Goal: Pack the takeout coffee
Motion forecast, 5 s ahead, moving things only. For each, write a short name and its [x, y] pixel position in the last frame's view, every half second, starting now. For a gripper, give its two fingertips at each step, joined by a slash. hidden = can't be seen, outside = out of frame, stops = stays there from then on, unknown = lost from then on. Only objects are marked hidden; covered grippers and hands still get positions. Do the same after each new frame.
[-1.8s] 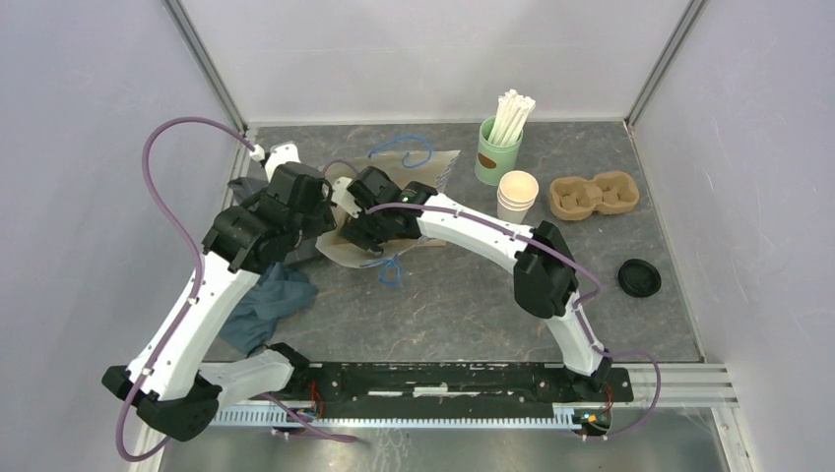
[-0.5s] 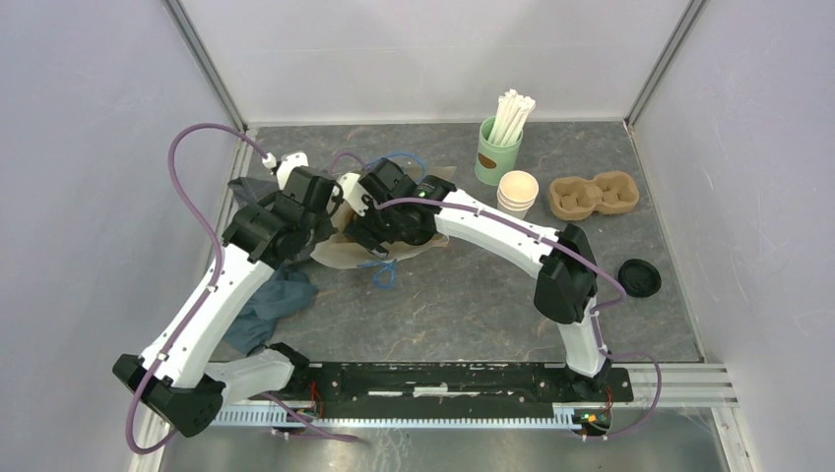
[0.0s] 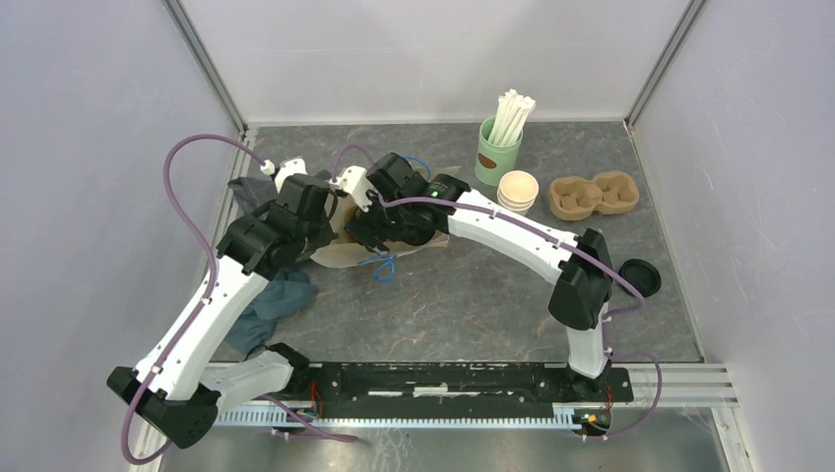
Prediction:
paper bag with blue handles: [385, 216] [395, 215] [401, 212] stops
coffee cup with black lid: hidden [374, 233] [380, 237] [387, 240] [392, 236] stops
robot's left gripper: [324, 230]/[324, 230] [333, 234]/[333, 234] [352, 243]/[352, 243] [361, 240]/[361, 240] [362, 236]/[363, 235] [371, 225]/[371, 225] [355, 237]/[367, 230] [336, 226]/[358, 216] [336, 199]/[360, 192] [343, 192]/[367, 184] [344, 192]/[368, 184]
robot's right gripper: [368, 248]/[384, 216] [378, 245]/[397, 213] [385, 245]/[408, 215] [384, 225]/[410, 196] [406, 179]/[442, 148] [433, 173]/[474, 146] [496, 115]/[535, 109] [513, 113]/[526, 114] [517, 124]/[526, 125] [513, 116]/[519, 117] [514, 115]/[515, 115]

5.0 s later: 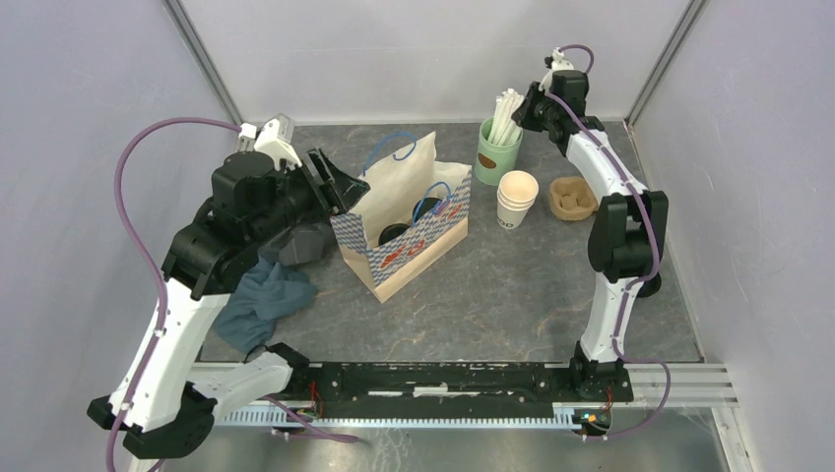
white wrapped straw: [513, 125] [513, 125] [513, 125] [513, 125] [513, 125] [513, 124] [518, 114] [522, 95] [449, 132] [428, 160] [407, 188]
robot's left gripper: [343, 192]/[367, 185] [334, 203]/[356, 197] [330, 206]/[350, 201] [341, 200]/[363, 195] [348, 197]/[371, 191] [350, 193]/[373, 187] [346, 193]/[368, 187] [328, 199]/[348, 195] [319, 208]/[337, 206] [310, 217]/[327, 216] [313, 217]/[331, 216]
robot's right gripper: [515, 115]/[516, 115] [522, 90]/[523, 89] [529, 92]/[539, 92] [517, 120]/[526, 122] [513, 121]/[518, 123] [514, 119]/[515, 119] [524, 100]/[524, 100] [543, 77]/[543, 77] [463, 116]/[463, 116] [408, 155]/[408, 155] [424, 142]/[444, 140]

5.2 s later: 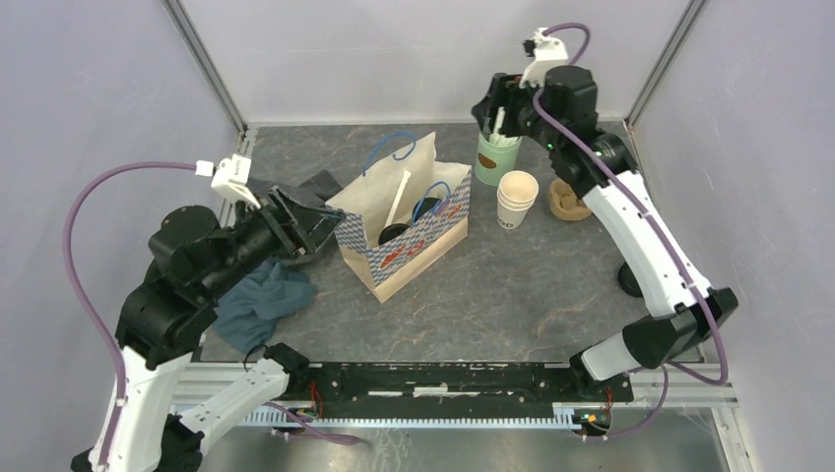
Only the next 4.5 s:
white wrapped straw: [506, 121] [506, 121] [506, 121] [506, 121] [507, 120] [512, 108] [488, 112] [426, 166] [407, 211] hidden
robot's left gripper: [326, 214]/[345, 211] [337, 204]/[358, 198] [335, 200]/[359, 193] [337, 195]/[362, 187] [336, 187]/[363, 181] [331, 193]/[358, 189] [318, 203]/[343, 202] [306, 211]/[329, 212] [303, 215]/[326, 215] [285, 182]/[314, 182]
robot's right gripper: [475, 108]/[504, 105] [511, 128]/[524, 129] [506, 113]/[516, 114] [506, 107]/[513, 108] [508, 109]/[510, 110] [524, 88]/[525, 88] [532, 73]/[533, 74] [429, 138]/[430, 138] [465, 128]/[496, 130] [594, 142]/[645, 132]

